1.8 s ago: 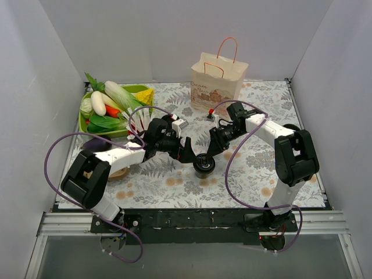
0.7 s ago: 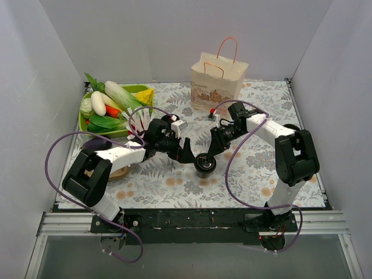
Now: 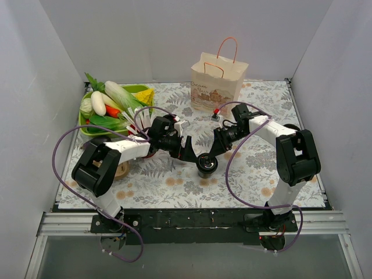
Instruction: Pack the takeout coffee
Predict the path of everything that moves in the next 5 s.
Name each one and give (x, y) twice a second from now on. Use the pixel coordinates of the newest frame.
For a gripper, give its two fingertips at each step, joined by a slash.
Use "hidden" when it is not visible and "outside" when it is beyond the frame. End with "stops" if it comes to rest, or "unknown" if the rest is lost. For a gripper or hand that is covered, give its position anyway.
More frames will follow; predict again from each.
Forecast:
dark coffee cup: (206, 167) (206, 167) (206, 167) (207, 167) (204, 174) (203, 182) (205, 184) (203, 179) (203, 169) (209, 157) (214, 153)
black cup lid: (207, 163) (207, 163) (207, 163) (206, 162) (207, 163) (214, 161) (218, 158) (218, 158) (220, 157) (239, 142) (270, 118)
robot's left gripper: (189, 158)/(198, 161) (189, 160)/(198, 161) (188, 159)/(198, 161) (189, 160)/(199, 161) (185, 157)/(196, 162) (184, 156)/(196, 161) (186, 147)/(196, 157) (181, 150)/(192, 161) (180, 144)/(192, 155) (175, 144)/(187, 156) (173, 141)/(185, 153)
robot's right gripper: (208, 157)/(209, 156) (208, 157)/(209, 157) (208, 157)/(209, 156) (208, 157)/(209, 156) (207, 153)/(209, 147) (211, 158)/(213, 152) (216, 173)/(216, 168) (212, 181)/(211, 180) (210, 164)/(210, 164) (215, 160)/(215, 160) (220, 159)/(220, 159)

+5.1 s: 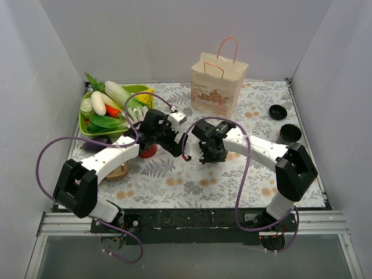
robot's left gripper: (173, 139)/(187, 151) (173, 133)/(187, 144) (178, 137)/(191, 149) (178, 138)/(191, 150) (178, 140)/(192, 151) (179, 142)/(192, 152) (179, 142)/(192, 152) (179, 143)/(193, 153) (178, 146)/(192, 155) stops
robot's right gripper: (219, 161)/(219, 160) (217, 147)/(218, 140) (255, 121)/(262, 117) (267, 117)/(274, 113) (273, 120)/(279, 117) (273, 119)/(279, 116) (276, 118)/(280, 115) (275, 117)/(275, 117) (272, 117)/(272, 117) (268, 117)/(272, 114) (270, 118)/(274, 115)

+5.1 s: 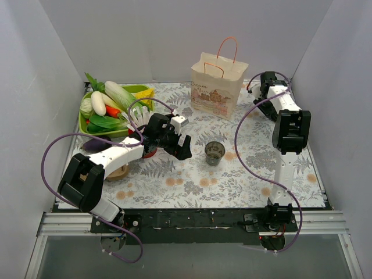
black cup lid: (276, 114) (275, 113) (272, 113) (249, 110) (215, 131) (208, 136) (208, 137) (215, 139) (216, 140) (212, 142) (212, 146)
robot's left gripper: (179, 146)/(192, 156) (178, 146)/(192, 156) (179, 142)/(192, 153) (190, 118)/(194, 141) (208, 112)/(203, 136) (210, 125)/(204, 140) (208, 130)/(205, 137) (208, 134)/(208, 141) (207, 144)/(211, 145) (205, 147)/(209, 147) (205, 149)/(209, 148)
robot's right gripper: (270, 118)/(275, 114) (271, 119)/(273, 118) (270, 117)/(270, 117) (243, 116)/(243, 116) (210, 141)/(210, 141) (208, 143)/(208, 143) (208, 144)/(208, 144) (224, 120)/(228, 110) (224, 128)/(234, 119) (224, 132)/(233, 125) (223, 140)/(233, 133)

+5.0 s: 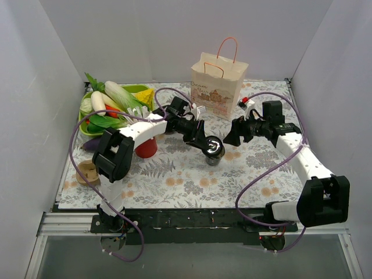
robot's left gripper: (205, 149)/(209, 148) (205, 150)/(209, 149) (204, 149)/(210, 149) (205, 148)/(211, 147) (206, 146)/(212, 146) (205, 141)/(212, 142) (206, 142)/(213, 142) (207, 142)/(213, 142) (208, 141)/(213, 142) (210, 143)/(215, 143) (209, 138)/(215, 140)
robot's right gripper: (223, 140)/(233, 133) (220, 153)/(228, 149) (218, 152)/(225, 149) (218, 151)/(225, 149) (218, 151)/(225, 150) (218, 151)/(226, 149) (218, 150)/(225, 149) (217, 150)/(223, 150) (218, 152)/(224, 151) stops

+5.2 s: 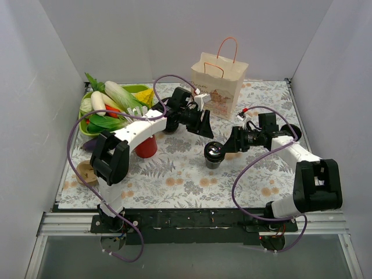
dark coffee cup: (214, 156) (214, 156) (214, 157) (214, 158) (214, 158) (212, 157) (209, 156) (207, 154) (205, 152) (206, 148) (206, 146)
black cup lid: (214, 151) (214, 151) (215, 152) (215, 153) (214, 154) (213, 154) (213, 153) (218, 158) (230, 171) stops
robot's left gripper: (208, 135)/(214, 137) (208, 138)/(214, 139) (208, 143)/(213, 145) (208, 145)/(213, 146) (208, 146)/(212, 147) (204, 149)/(209, 150) (203, 142)/(207, 143) (200, 147)/(205, 148) (198, 157)/(203, 158) (197, 150)/(202, 153) (194, 148)/(200, 151)
robot's right gripper: (220, 150)/(226, 149) (220, 149)/(225, 148) (220, 150)/(226, 150) (220, 151)/(226, 151) (220, 152)/(226, 152) (220, 152)/(226, 152) (221, 153)/(228, 153) (220, 154)/(227, 154) (216, 150)/(223, 150) (219, 141)/(224, 134) (214, 141)/(214, 140)

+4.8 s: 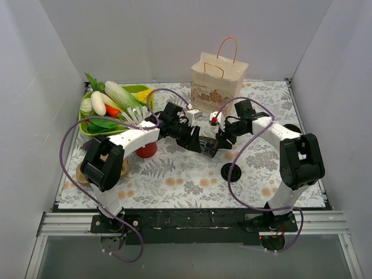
dark coffee cup: (207, 145) (206, 146) (216, 158) (215, 160) (213, 162) (210, 164) (218, 166) stops
robot's left gripper: (196, 149)/(201, 151) (192, 146)/(198, 149) (188, 132)/(195, 137) (187, 135)/(194, 140) (188, 135)/(195, 139) (181, 147)/(189, 151) (174, 149)/(182, 154) (176, 145)/(186, 152) (179, 142)/(190, 150) stops
robot's right gripper: (217, 147)/(219, 137) (213, 142)/(213, 142) (227, 158)/(227, 158) (226, 158)/(226, 158) (220, 154)/(223, 151) (210, 160)/(213, 156) (213, 163)/(216, 160) (226, 157)/(232, 143) (236, 180)/(239, 162) (234, 179)/(235, 161) (233, 179)/(234, 164)

